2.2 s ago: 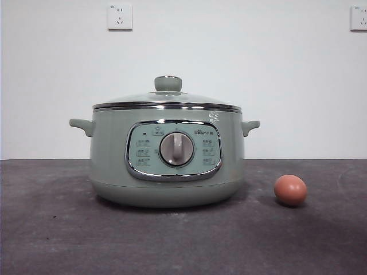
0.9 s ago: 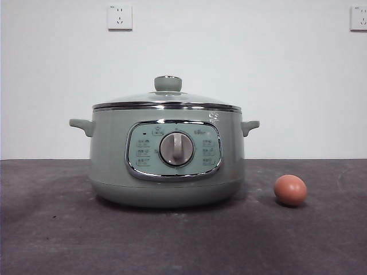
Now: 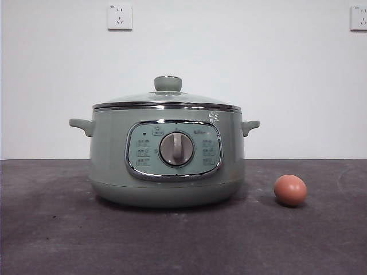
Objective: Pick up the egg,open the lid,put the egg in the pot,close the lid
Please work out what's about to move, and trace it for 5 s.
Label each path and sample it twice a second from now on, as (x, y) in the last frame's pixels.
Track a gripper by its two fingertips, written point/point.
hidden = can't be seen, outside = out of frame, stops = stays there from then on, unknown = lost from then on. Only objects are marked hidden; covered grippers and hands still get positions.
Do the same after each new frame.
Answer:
brown egg: (290, 190) (290, 190) (290, 190) (293, 190) (309, 145) (338, 52) (352, 17) (352, 16) (348, 17) (318, 25) (202, 85)
glass lid with green knob: (167, 96) (167, 96) (167, 96) (167, 96) (167, 96) (167, 96) (167, 96) (167, 96) (161, 80) (140, 34) hidden
left gripper: outside outside outside outside outside outside (131, 61)/(166, 46) (153, 92)/(183, 87) (149, 68)/(174, 67) (139, 36)/(166, 36) outside
right gripper: outside (325, 50)/(366, 62) (271, 163)/(325, 171) (271, 193)/(316, 194) (288, 154)/(322, 155) (315, 57)/(350, 66) (329, 20)/(362, 37) (330, 19)/(362, 36) (325, 21)/(356, 37) (295, 29)/(323, 44) (185, 89)/(211, 93)

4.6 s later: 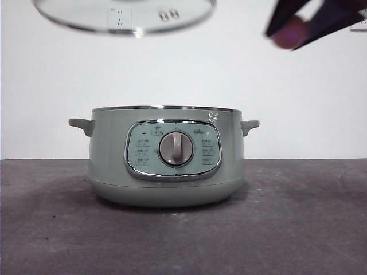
brown egg: (288, 32) (179, 99) hidden hidden hidden hidden hidden hidden hidden hidden hidden
glass lid with green knob: (124, 8) hidden hidden (100, 1) (129, 42) (160, 82) (166, 93) (167, 95) stops
left gripper: outside outside outside outside (132, 45)/(161, 44) (149, 65)/(175, 65) (156, 81)/(181, 80) (156, 87)/(181, 85) (157, 89)/(182, 87) (154, 90)/(189, 86) outside
right gripper: (268, 36)/(293, 49) (163, 103)/(190, 105) (156, 136)/(190, 138) (205, 65)/(248, 68) outside outside outside outside outside outside outside

